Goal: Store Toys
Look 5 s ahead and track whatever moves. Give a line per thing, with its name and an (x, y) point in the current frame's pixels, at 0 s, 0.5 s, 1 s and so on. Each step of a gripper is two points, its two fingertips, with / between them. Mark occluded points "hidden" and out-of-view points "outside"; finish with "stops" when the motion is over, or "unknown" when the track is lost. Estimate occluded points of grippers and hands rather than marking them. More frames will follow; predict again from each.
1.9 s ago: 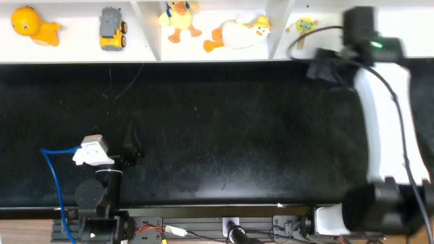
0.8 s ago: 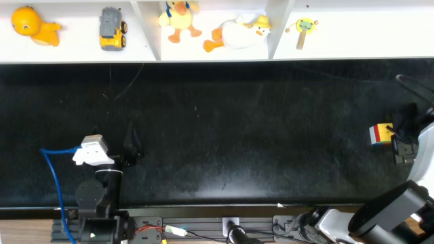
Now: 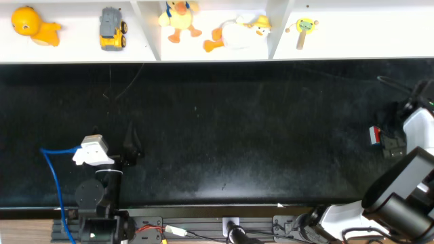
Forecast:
multicolored puzzle cube: (382, 134) (382, 134) (380, 136) (389, 115) (406, 78) (409, 56) (394, 53) (396, 36) (384, 29) (370, 26) (371, 25)
robot's right gripper: (377, 121)/(388, 151) (377, 123)/(386, 145) (379, 128)/(385, 143) (385, 125)/(395, 140) (402, 72)/(419, 82) (394, 60)/(414, 64) (380, 57)/(399, 57) (382, 40)/(401, 39) (373, 22)/(392, 20) (365, 21)/(383, 19) (363, 26)/(380, 24)

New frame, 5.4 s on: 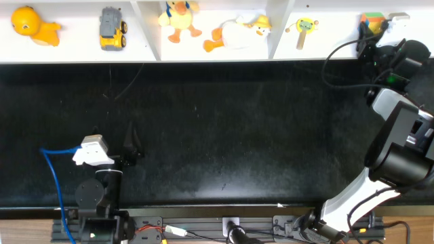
robot's right gripper: (363, 25)/(380, 24) (356, 34)/(388, 36) (360, 55)/(396, 62) (312, 94)/(355, 84) (301, 130)/(343, 119) (299, 138)/(340, 128) (301, 117)/(342, 110) (299, 122)/(333, 123) stops

